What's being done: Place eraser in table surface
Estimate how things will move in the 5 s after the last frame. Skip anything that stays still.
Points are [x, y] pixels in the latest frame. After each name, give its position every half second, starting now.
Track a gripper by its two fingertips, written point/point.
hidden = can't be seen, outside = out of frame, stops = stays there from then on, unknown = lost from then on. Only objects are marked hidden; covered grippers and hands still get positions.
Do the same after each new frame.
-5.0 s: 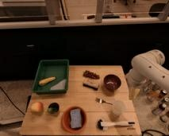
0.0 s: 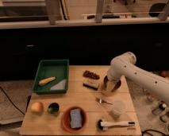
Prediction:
robot's right gripper: [108, 91]/[108, 74] [106, 90]/[106, 73] [106, 88]/[105, 72] [105, 85]/[104, 71] [104, 82]/[104, 72] [103, 85]/[101, 70] [97, 89]/[93, 74] [96, 91]/[92, 77] [94, 92]/[90, 79] [94, 94]/[90, 80] [92, 90]/[90, 84]

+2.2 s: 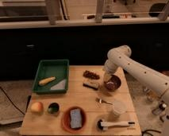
robot's right gripper: [105, 83]/[103, 69] [100, 87]/[97, 72] [96, 90]/[92, 76] [95, 92]/[91, 78] [94, 93]/[90, 79] [93, 93]/[90, 82] [92, 87]/[91, 85] [91, 83]/[91, 83] stops

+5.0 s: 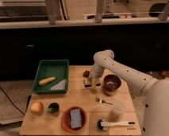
tan and black eraser: [92, 82] [91, 83] [89, 85] [85, 87] [84, 90] [82, 94] [82, 96] stops
robot's right gripper: [91, 83]/[90, 82] [90, 84]/[90, 83] [87, 85]/[86, 85] [83, 88]/[82, 87] [81, 91]/[80, 91] [81, 95]/[80, 94] [82, 96]/[80, 95] [86, 99]/[77, 92] [88, 100]/[75, 90] [88, 98]/[75, 88] [88, 95]/[76, 85]

